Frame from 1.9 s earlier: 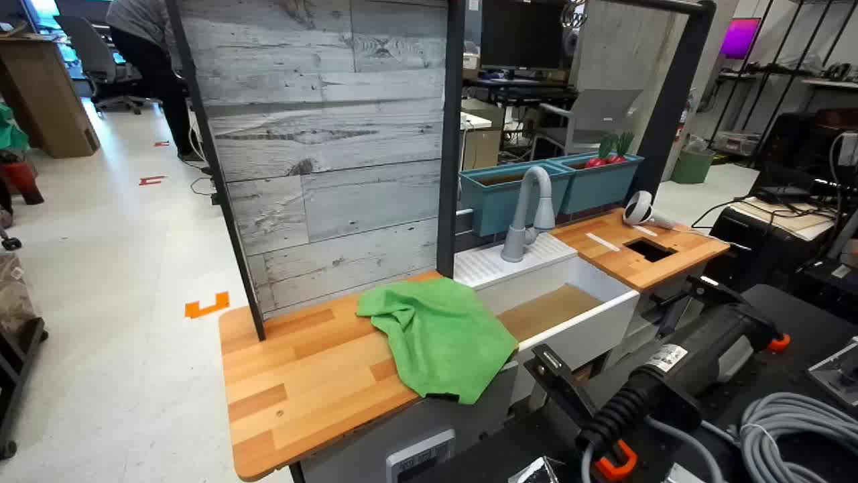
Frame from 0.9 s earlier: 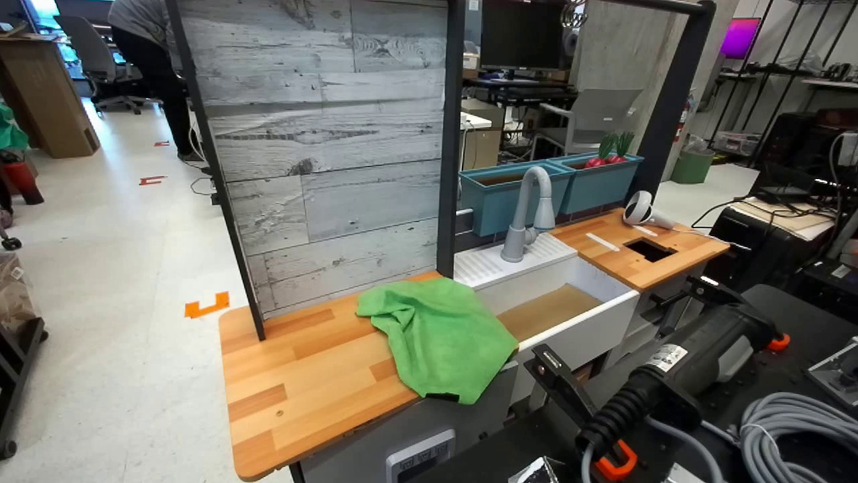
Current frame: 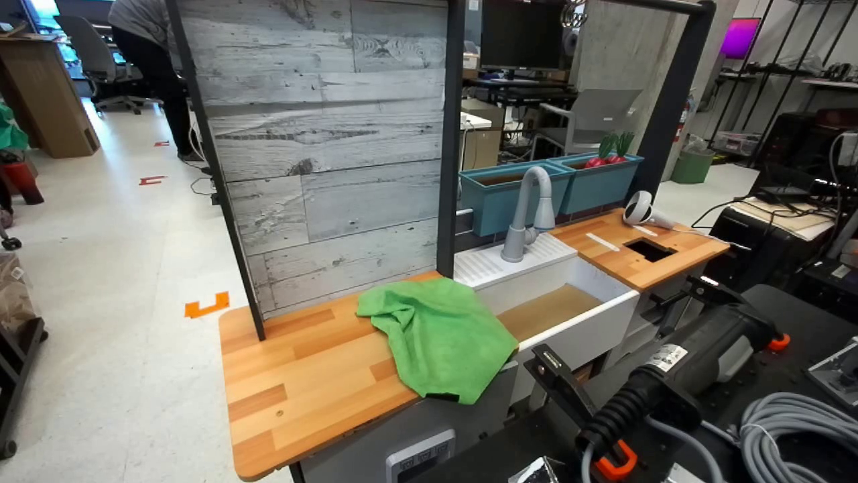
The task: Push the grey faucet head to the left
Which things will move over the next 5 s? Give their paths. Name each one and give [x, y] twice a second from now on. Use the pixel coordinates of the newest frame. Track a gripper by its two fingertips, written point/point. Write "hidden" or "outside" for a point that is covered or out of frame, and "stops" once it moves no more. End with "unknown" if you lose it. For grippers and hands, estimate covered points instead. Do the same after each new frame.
gripper: outside outside outside outside outside outside outside [654, 83]/[594, 75] [651, 92]/[592, 84] [624, 145]/[570, 142] [603, 178]/[554, 177]

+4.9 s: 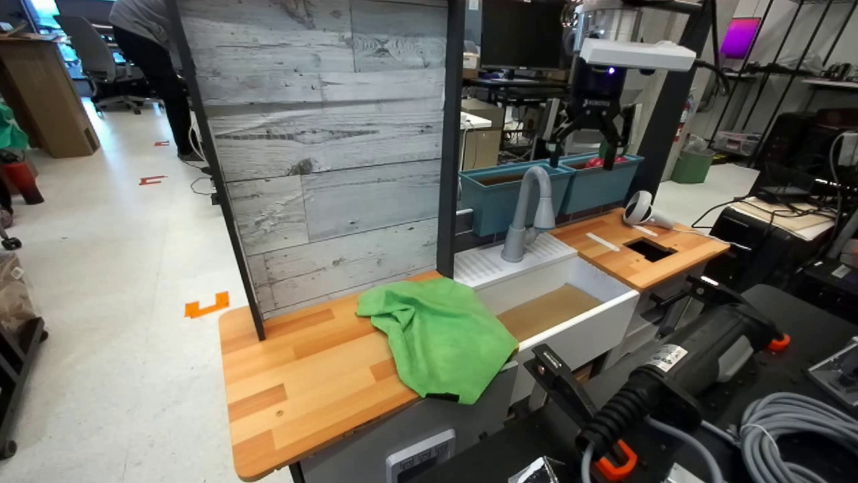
grey faucet: [531, 212] [531, 212] [531, 212] [531, 212] [531, 212] [531, 212] [532, 212] [528, 213] [521, 212] [514, 211] [508, 211]
gripper: [607, 170]/[557, 169] [591, 188]/[543, 187] [562, 198]/[537, 198] [544, 206]/[539, 206] [566, 211]/[537, 213] [576, 202]/[537, 206] [553, 203]/[540, 204] [546, 204]/[535, 204] [533, 205]/[521, 203] [514, 203]/[503, 199] [502, 199]/[491, 193]

